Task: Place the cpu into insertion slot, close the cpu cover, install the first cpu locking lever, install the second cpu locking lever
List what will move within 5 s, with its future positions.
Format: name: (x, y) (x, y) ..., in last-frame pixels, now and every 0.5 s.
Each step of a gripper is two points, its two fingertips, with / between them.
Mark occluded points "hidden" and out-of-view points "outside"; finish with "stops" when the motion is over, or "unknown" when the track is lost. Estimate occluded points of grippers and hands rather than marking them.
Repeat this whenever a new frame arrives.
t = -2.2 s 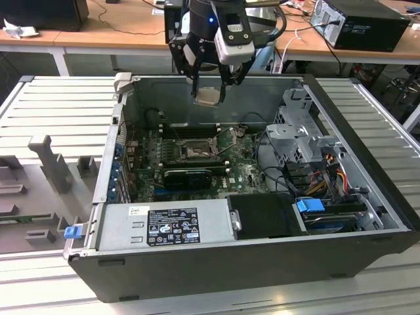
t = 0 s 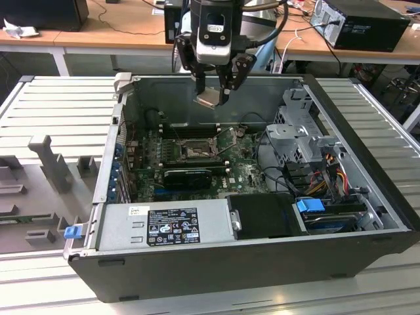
gripper: (222, 105)/(202, 96) (222, 105)/(203, 96) (222, 105)/(203, 96) (222, 106)/(204, 96) (222, 107)/(205, 96) (221, 108)/(205, 97) (221, 109)/(206, 97) (220, 110)/(207, 98) (220, 111)/(208, 98) (219, 113)/(210, 99) (219, 114)/(211, 100)

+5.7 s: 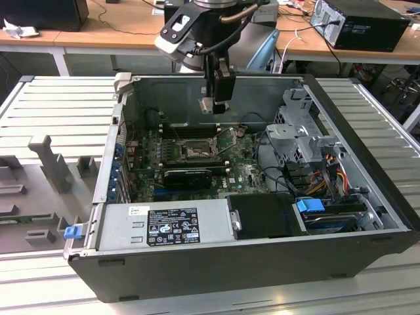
square silver CPU: (213, 104) (214, 105) (214, 108) (213, 112) (213, 112) (213, 114) (213, 114) (213, 116) (213, 118) (213, 120) (212, 122)
gripper: (218, 115)/(213, 101) (217, 116)/(214, 101) (216, 119)/(214, 105) (215, 122)/(213, 107) (215, 123)/(213, 108) (215, 123)/(213, 109) (215, 124)/(213, 110) (215, 125)/(213, 111) (215, 126)/(213, 112) (215, 127)/(213, 112) (214, 130)/(212, 116)

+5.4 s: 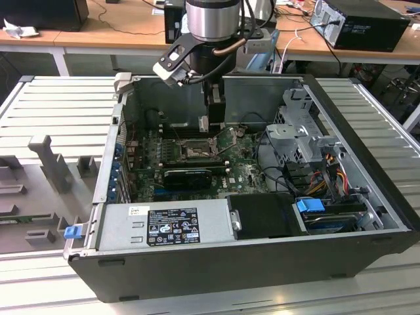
square silver CPU: (212, 124) (209, 129) (207, 133) (205, 136) (203, 138) (201, 140) (201, 140) (199, 142) (198, 144) (197, 146) (197, 147)
gripper: (214, 134)/(212, 119) (213, 139)/(211, 125) (209, 142)/(207, 127) (207, 145)/(204, 131) (206, 148)/(203, 133) (204, 149)/(201, 135) (203, 148)/(201, 135) (201, 150)/(199, 136) (199, 152)/(198, 139) (199, 154)/(198, 141) (198, 156)/(197, 143)

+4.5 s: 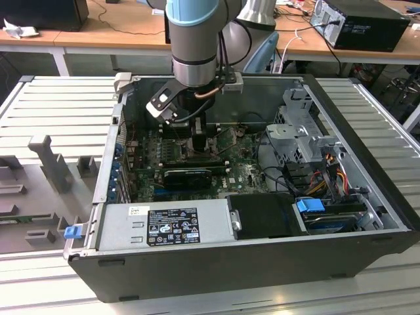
metal CPU socket cover: (225, 140) (225, 140) (224, 139) (215, 140) (211, 140) (211, 140) (210, 140) (209, 140) (207, 142) stops

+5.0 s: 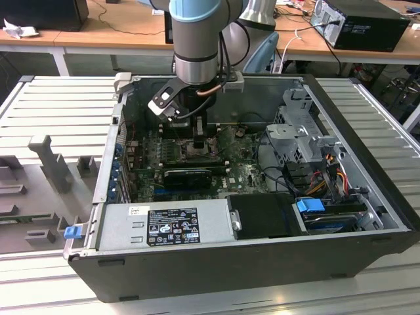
metal CPU socket cover: (205, 143) (204, 144) (200, 147) stops
gripper: (199, 149)/(199, 148) (199, 148)/(199, 147) (201, 148)/(201, 148) (201, 148)/(201, 147) (202, 146)/(202, 146) (202, 145)/(202, 145) (202, 143)/(202, 143) (202, 142)/(202, 142) (202, 140)/(202, 140) (202, 136)/(202, 135) (205, 129)/(205, 129)

